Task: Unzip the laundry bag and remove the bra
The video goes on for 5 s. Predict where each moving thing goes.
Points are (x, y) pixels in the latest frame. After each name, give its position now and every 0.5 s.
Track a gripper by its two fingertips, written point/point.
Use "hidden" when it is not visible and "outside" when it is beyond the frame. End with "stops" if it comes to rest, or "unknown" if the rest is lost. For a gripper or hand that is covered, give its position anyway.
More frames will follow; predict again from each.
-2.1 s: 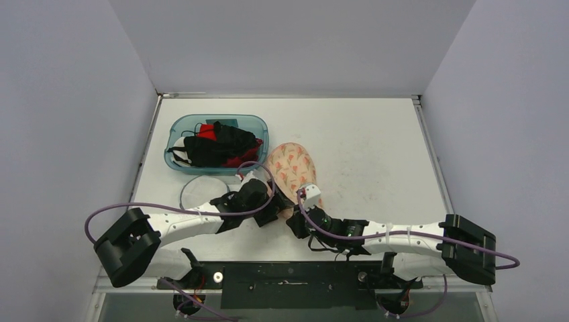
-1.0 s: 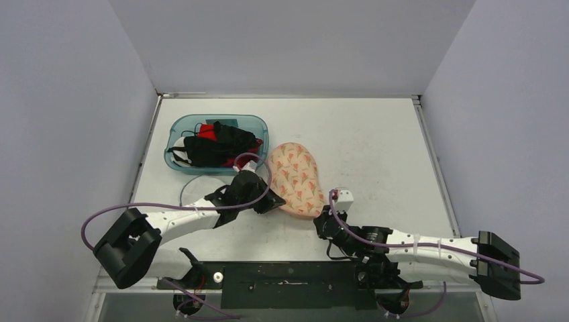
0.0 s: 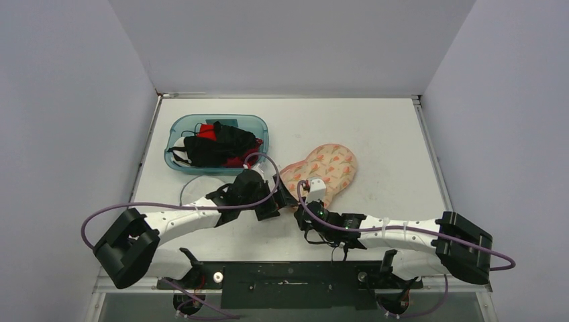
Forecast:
peach patterned laundry bag: (318, 177) (317, 178) (316, 179) (315, 181) (314, 182) (312, 183) (311, 180) (304, 175) stops
robot's left gripper: (281, 213)/(298, 203) (293, 207)/(295, 205) (293, 201)/(293, 201) (291, 204)/(291, 204) (279, 207)/(294, 196) (253, 218)/(269, 208) (245, 219)/(263, 211) (244, 216)/(262, 210) (235, 212)/(253, 206) (229, 215)/(247, 207) (235, 214)/(254, 207)
robot's right gripper: (296, 213)/(296, 213) (293, 215)/(294, 215) (304, 219)/(305, 219) (312, 219)/(312, 219) (304, 220)/(327, 218) (323, 196)/(340, 209) (322, 192)/(327, 195) (310, 178)/(332, 178) (264, 185)/(279, 177) (272, 186)/(275, 185) (299, 183)/(299, 182)

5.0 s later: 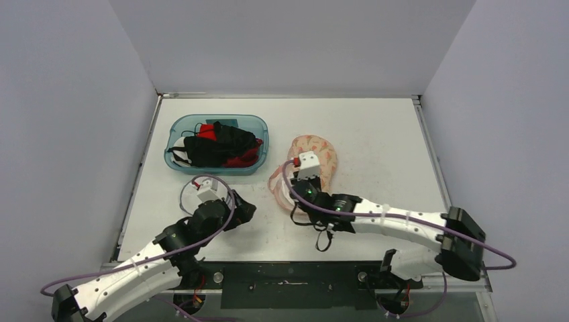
peach patterned laundry bag: (304, 175) (311, 178) (325, 181) (327, 185) (326, 186) (325, 184) (323, 181) stops
robot's left gripper: (235, 214)/(254, 207) (251, 200)/(272, 195) (252, 201)/(273, 196) (251, 203)/(272, 198) (246, 205)/(265, 199) (243, 205)/(260, 199) (242, 210)/(259, 204) (244, 216)/(263, 209) (262, 209)/(276, 204) (277, 201)/(278, 201) (294, 209)/(294, 209)
robot's right gripper: (299, 182)/(300, 182) (347, 190)/(349, 191) (349, 187)/(370, 196) (300, 178)/(322, 178) (329, 179)/(347, 188) (321, 172)/(339, 180) (310, 166)/(328, 171) (311, 160)/(332, 163) (323, 193)/(343, 196) stops

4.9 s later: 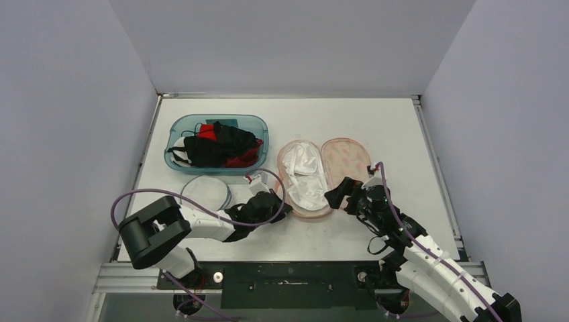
robot's left gripper: (292, 208)/(292, 208) (289, 209)/(296, 207) (279, 189)/(282, 188) (307, 185)/(307, 185) (296, 196)/(296, 196) (295, 193)/(295, 193) (295, 187)/(295, 187) (286, 192)/(286, 192) (281, 190)/(281, 190) (294, 199)/(294, 199) (295, 208)/(295, 208)
robot's right gripper: (326, 194)/(345, 198) (333, 188)/(355, 195) (325, 177)/(345, 181) (321, 176)/(338, 182) (318, 178)/(333, 184) (317, 166)/(334, 169) (318, 184)/(334, 187) (318, 193)/(328, 195) (317, 164)/(334, 168) (306, 145)/(319, 144) (302, 142)/(314, 140)

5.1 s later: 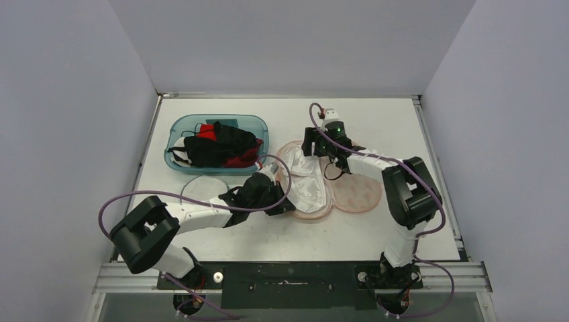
robot's left gripper: (295, 208)/(295, 208) (294, 209)/(294, 209) (291, 211)/(291, 211) (291, 211)/(291, 211) (290, 212)/(290, 212) (287, 209)/(291, 208) (273, 200)/(288, 197) (250, 175)/(265, 169) (249, 173)/(265, 170) (273, 195)/(287, 190) (285, 186)/(299, 181)
robot's right gripper: (303, 145)/(319, 144) (309, 158)/(323, 160) (303, 170)/(317, 171) (305, 175)/(316, 179) (303, 171)/(308, 174) (309, 176)/(309, 176) (315, 165)/(315, 166) (303, 161)/(303, 161) (312, 170)/(313, 170) (319, 182)/(321, 182) (316, 174)/(330, 178)

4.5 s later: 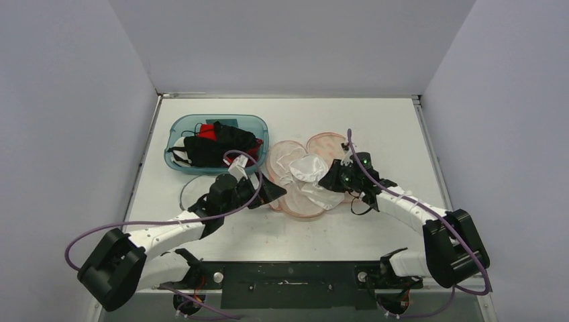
white bra: (314, 181) (310, 182) (306, 183) (304, 181) (294, 167) (315, 189) (324, 190) (325, 193) (320, 190) (297, 175) (300, 179)
robot's left gripper: (271, 196)/(285, 190) (285, 186)/(299, 180) (269, 175)/(284, 169) (276, 142)/(292, 146) (244, 146)/(262, 147) (249, 169)/(265, 167) (282, 196)/(298, 196) (301, 204)/(319, 212) (301, 201)/(320, 212) (266, 190)/(283, 196) (264, 201)/(283, 202)
robot's right gripper: (319, 182)/(321, 182) (316, 174)/(330, 178) (314, 176)/(315, 176) (308, 176)/(308, 175) (296, 153)/(297, 153) (322, 175)/(322, 175) (323, 178)/(335, 182) (329, 176)/(339, 184) (332, 181)/(332, 182) (299, 157)/(300, 157) (314, 175)/(316, 180)

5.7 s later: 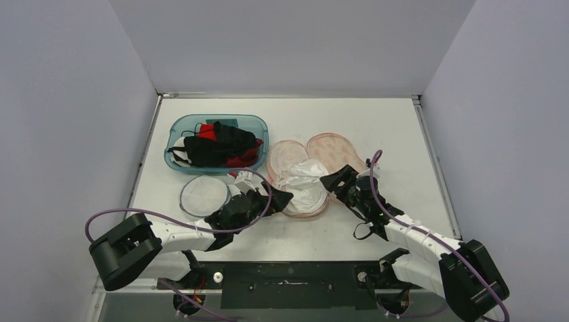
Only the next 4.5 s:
white bra: (303, 184) (304, 184) (302, 181) (301, 180) (300, 180) (301, 182) (296, 182) (289, 186) (285, 184) (283, 181)
robot's left gripper: (278, 198)/(292, 194) (278, 197)/(291, 194) (275, 200)/(286, 197) (282, 207)/(290, 200) (287, 205)/(293, 195) (290, 204)/(293, 199) (287, 199)/(287, 199) (268, 187)/(268, 187) (255, 186)/(255, 186) (255, 169)/(255, 169)
robot's right gripper: (322, 179)/(332, 187) (312, 199)/(317, 202) (308, 188)/(308, 188) (308, 185)/(309, 185) (305, 187)/(305, 188) (307, 189)/(307, 189) (300, 193)/(307, 197) (304, 189)/(320, 192) (307, 188)/(323, 192) (308, 182)/(325, 186)

